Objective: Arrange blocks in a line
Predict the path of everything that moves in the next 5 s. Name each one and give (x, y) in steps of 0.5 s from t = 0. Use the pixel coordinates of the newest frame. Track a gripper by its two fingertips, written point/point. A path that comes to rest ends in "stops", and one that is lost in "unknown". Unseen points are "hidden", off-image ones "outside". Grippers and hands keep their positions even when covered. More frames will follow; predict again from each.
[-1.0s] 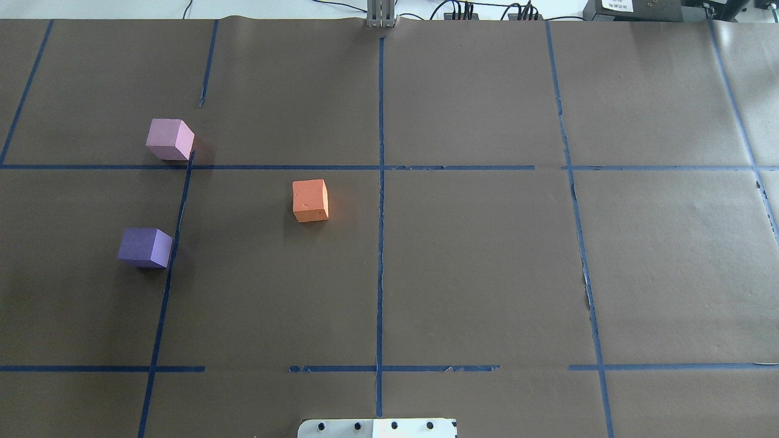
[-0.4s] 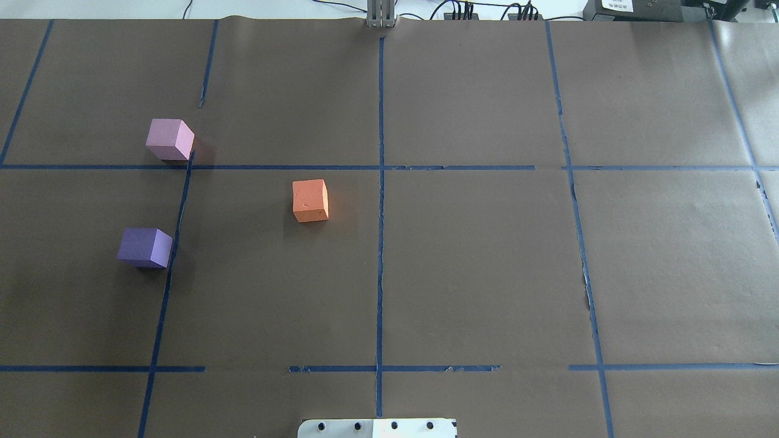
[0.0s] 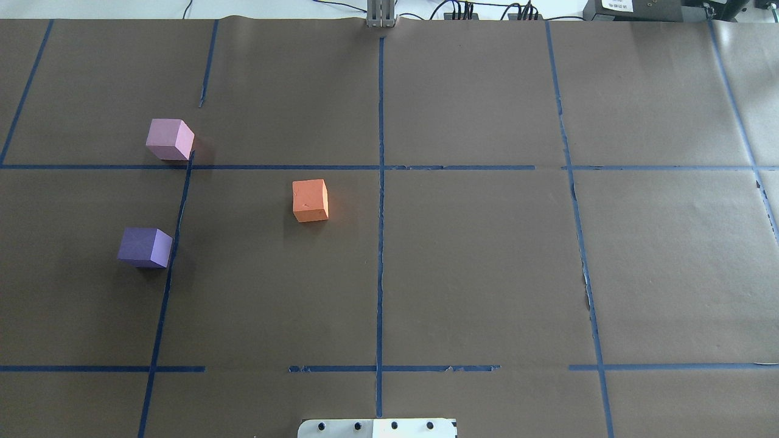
orange block: (310, 201) (310, 201) (310, 201) (310, 201) (310, 201) (310, 201) (302, 199) (254, 188) (158, 179) (156, 186) (156, 187)
robot's left gripper: outside (33, 109)/(77, 117) (203, 154)/(249, 152) (268, 176)/(314, 171) (283, 196)/(328, 192) (285, 205)/(327, 202) (293, 208)/(322, 206) (225, 188)/(250, 189) (151, 182)/(176, 185) (145, 189)/(171, 192) (124, 175)/(168, 180)

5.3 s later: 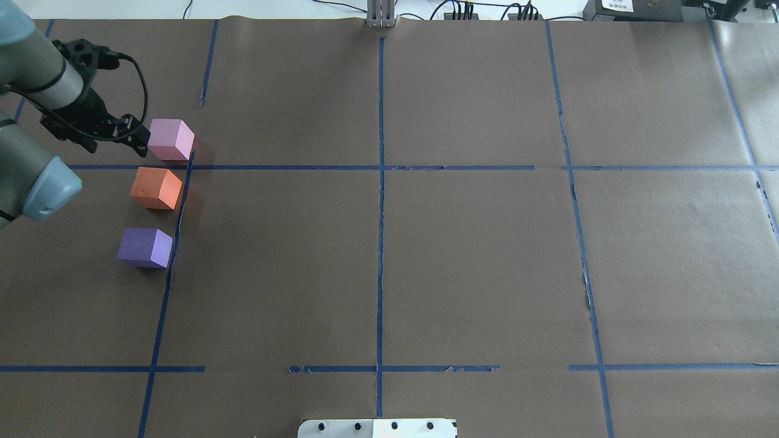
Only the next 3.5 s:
robot's left gripper: (90, 145)/(137, 150) outside outside outside outside stops

